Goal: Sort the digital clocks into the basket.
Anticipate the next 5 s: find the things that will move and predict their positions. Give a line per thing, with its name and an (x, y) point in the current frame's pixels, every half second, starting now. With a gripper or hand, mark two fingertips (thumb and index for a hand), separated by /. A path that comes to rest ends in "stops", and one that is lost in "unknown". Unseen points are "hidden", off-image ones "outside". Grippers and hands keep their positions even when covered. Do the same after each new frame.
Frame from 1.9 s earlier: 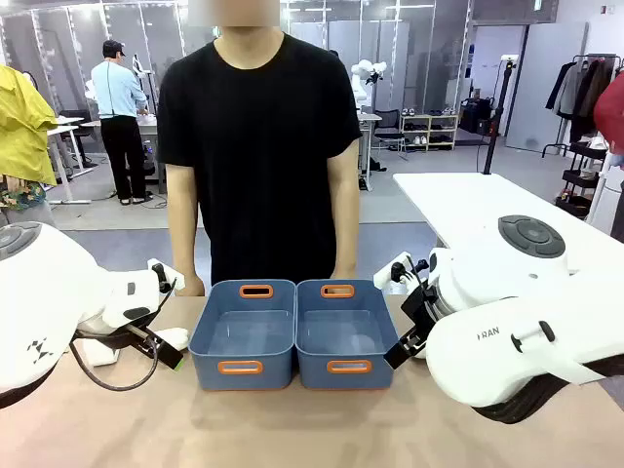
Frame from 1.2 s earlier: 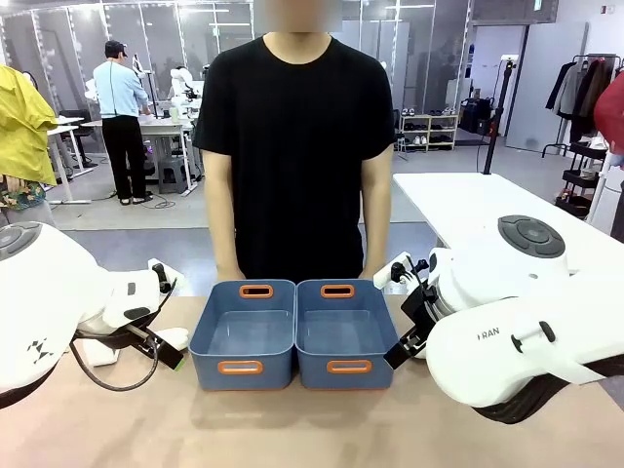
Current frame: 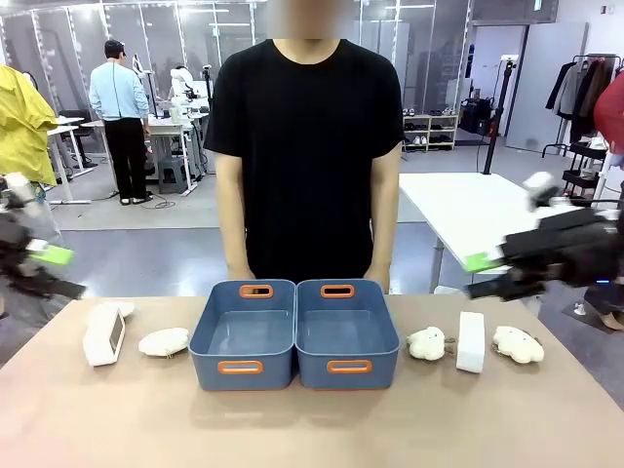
white cloud plush toy: (518, 345) (518, 345) (518, 345) (498, 331) (453, 275) (375, 310) (343, 332) stops
hand on the left: (253, 292)/(246, 305) (258, 290)/(251, 304) (261, 288)/(255, 303) (263, 288)/(257, 302) (263, 288)/(256, 302) (247, 293)/(240, 305) (216, 297)/(208, 311) (231, 301)/(224, 315) (253, 294)/(247, 308) (294, 288)/(288, 303) (272, 290)/(264, 304)
hand on the right: (366, 288)/(372, 301) (430, 278)/(438, 287) (482, 307)/(506, 317) (478, 320)/(507, 329) (431, 271)/(459, 273) (360, 303)/(379, 316) (331, 269)/(343, 280) (375, 276)/(382, 284) (385, 288)/(391, 294) (407, 294)/(413, 307) (379, 291)/(385, 304)
robot's left gripper: (71, 265)/(86, 293) outside outside outside outside outside outside (58, 277)/(22, 295) (93, 309)/(48, 317) (115, 325)/(71, 333) (112, 346)/(96, 349)
robot's right gripper: (463, 293)/(462, 266) outside outside outside stops

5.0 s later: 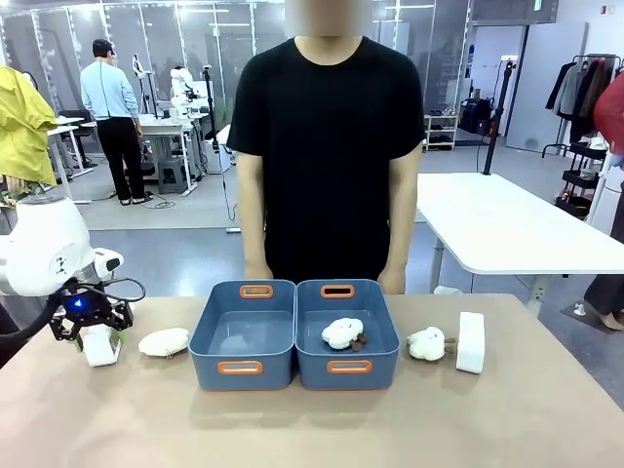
white digital clock: (104, 337) (101, 337) (105, 301) (114, 302) (122, 303) (126, 303) (126, 303) (138, 306) (167, 312) (208, 321) (240, 330)
white cloud plush toy: (164, 342) (164, 342) (164, 342) (190, 300) (216, 259) (264, 275) (328, 331) (355, 356) stops
hand on the left: (272, 290)/(264, 304) (239, 292)/(231, 307) (218, 270)/(216, 281) (227, 256)/(219, 271) (236, 242)/(221, 262) (272, 239)/(258, 258) (325, 243)/(318, 258) (307, 267)/(301, 281) (261, 291)/(253, 304) (245, 294)/(237, 307) (237, 296)/(229, 309)
hand on the right: (379, 291)/(385, 304) (350, 290)/(356, 302) (336, 290)/(342, 301) (347, 288)/(354, 301) (358, 287)/(365, 300) (376, 288)/(383, 301) (398, 290)/(405, 301) (399, 290)/(407, 301) (388, 289)/(395, 300) (376, 286)/(384, 298) (369, 286)/(377, 298)
robot's left gripper: (112, 346)/(96, 349) (108, 343)/(100, 344) (127, 305)/(103, 306) (156, 308)/(131, 307) (149, 307)/(124, 307) (149, 307)/(125, 307) (149, 307)/(125, 307) (149, 307)/(125, 307) (214, 323)/(189, 322) (253, 321)/(230, 319) (257, 337)/(231, 336)

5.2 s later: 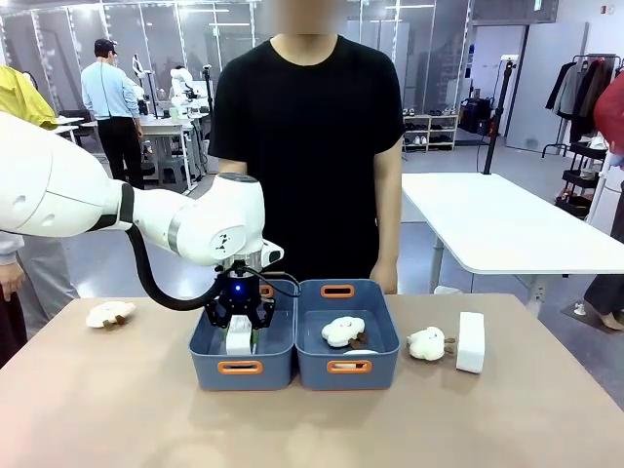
white cloud plush toy: (427, 344) (427, 344) (427, 344) (427, 344) (427, 344) (427, 344) (425, 341) (413, 327) (394, 271) (357, 290) (332, 330)
hand on the left: (247, 294)/(240, 308) (283, 289)/(275, 303) (284, 288)/(276, 302) (251, 292)/(244, 305) (246, 292)/(239, 306) (250, 291)/(244, 305) stops
hand on the right: (372, 288)/(379, 299) (389, 291)/(397, 302) (398, 292)/(405, 303) (381, 291)/(388, 303) (401, 284)/(406, 293) (404, 288)/(408, 300) (400, 324)/(413, 341) (395, 321)/(409, 338) (379, 266)/(398, 283) (343, 294)/(364, 305) (316, 337)/(334, 345)
robot's left gripper: (260, 339)/(225, 337) (264, 326)/(223, 324) (265, 324)/(224, 324) (266, 323)/(225, 323) (228, 276)/(190, 291) (87, 234)/(78, 278) outside outside stops
robot's right gripper: outside outside outside outside outside outside outside outside outside (590, 319)/(549, 276) (601, 323)/(560, 279)

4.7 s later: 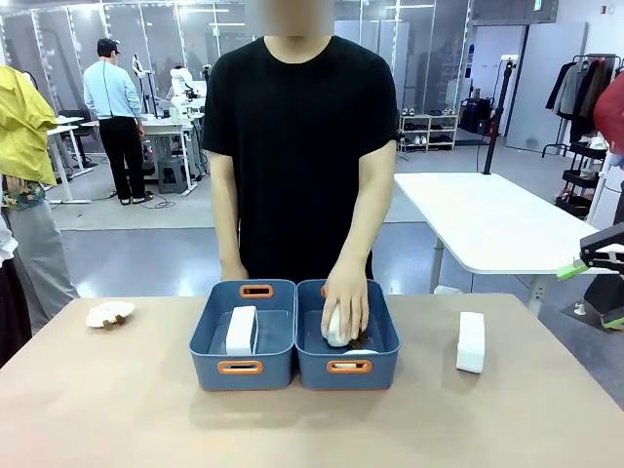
white digital clock: (471, 342) (471, 342) (471, 342) (471, 342) (471, 342) (470, 343) (470, 341) (474, 332) (488, 329) (480, 326) (421, 310)
white cloud plush toy: (338, 323) (329, 334) (319, 330) stops
white cloud plush toy: (110, 314) (110, 314) (110, 314) (110, 314) (110, 314) (110, 314) (110, 314) (110, 314) (111, 315) (133, 310) (238, 297)
hand on the left: (248, 291)/(241, 304) (253, 288)/(247, 301) (277, 288)/(265, 300) (287, 288)/(274, 300) (275, 292)/(265, 304) (266, 294)/(258, 307) (272, 290)/(263, 303) (240, 284)/(231, 295) (175, 298)/(152, 303) (152, 306)/(117, 310) (248, 285)/(228, 308)
hand on the right: (324, 332)/(344, 339) (310, 340)/(328, 348) (355, 291)/(361, 297) (395, 282)/(398, 287) (395, 285)/(398, 293) (386, 286)/(390, 294) (394, 291)/(400, 300) (394, 294)/(401, 306) (371, 292)/(378, 305) (352, 290)/(358, 303) (360, 287)/(366, 300)
robot's right gripper: (599, 321)/(559, 277) (597, 320)/(555, 279) (535, 336)/(490, 310) (504, 334)/(462, 313) (488, 341)/(446, 325) (471, 353)/(457, 349) (471, 353)/(463, 350) (477, 342)/(452, 334) (500, 348)/(475, 338) (500, 349)/(477, 338) (409, 323)/(386, 318)

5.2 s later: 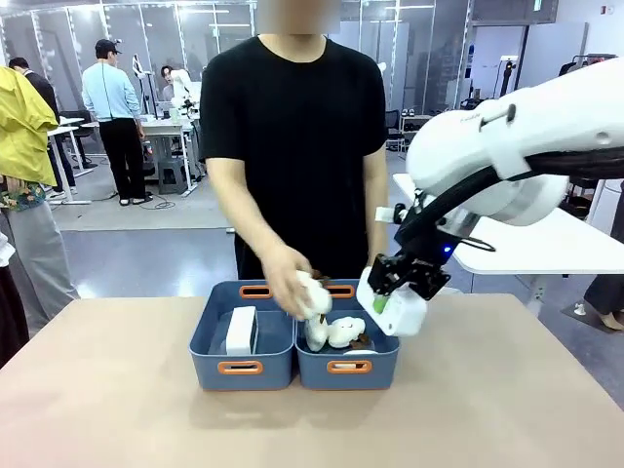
white digital clock: (391, 301) (551, 320) (601, 327) (503, 317) (335, 285) (291, 289) (282, 306) (274, 322) (271, 328) stops
white cloud plush toy: (311, 293) (361, 332) stops
hand on the left: (317, 278)/(309, 314) (357, 307)/(367, 332) (334, 249)/(331, 264) (251, 293)/(245, 307) (247, 294)/(240, 308) (252, 294)/(245, 307) (271, 290)/(264, 304) (284, 288)/(277, 303) (277, 289)/(270, 303) (260, 291)/(252, 305) (243, 294)/(234, 307)
hand on the right: (367, 285)/(373, 297) (385, 289)/(394, 297) (400, 291)/(409, 299) (365, 282)/(373, 295) (360, 281)/(368, 295) (363, 283)/(371, 296) (376, 287)/(384, 300) (388, 289)/(396, 301) (384, 289)/(391, 301) (369, 289)/(375, 301) (353, 289)/(359, 301)
robot's right gripper: (399, 314)/(377, 310) (544, 333)/(527, 319) (613, 349)/(599, 334) (494, 333)/(476, 323) (334, 297)/(314, 291) (295, 300)/(274, 294) (286, 316)/(265, 312) (288, 322)/(253, 315) (286, 320)/(247, 315) stops

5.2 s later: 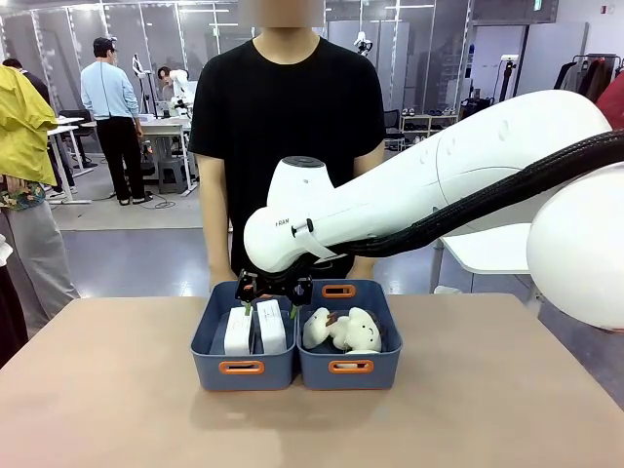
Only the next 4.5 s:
hand on the left: (236, 294)/(227, 308) (241, 293)/(233, 307) (246, 292)/(238, 306) stops
hand on the right: (347, 289)/(353, 301) (354, 289)/(361, 302) (362, 289)/(369, 302) (363, 289)/(369, 302) (363, 289)/(370, 302) (363, 289)/(370, 302) (363, 289)/(370, 302) (362, 289)/(368, 302) stops
robot's right gripper: (288, 316)/(248, 312) (286, 312)/(245, 309) (292, 284)/(246, 275) (343, 280)/(309, 250) (420, 282)/(406, 236) (519, 286)/(520, 232) outside outside outside outside

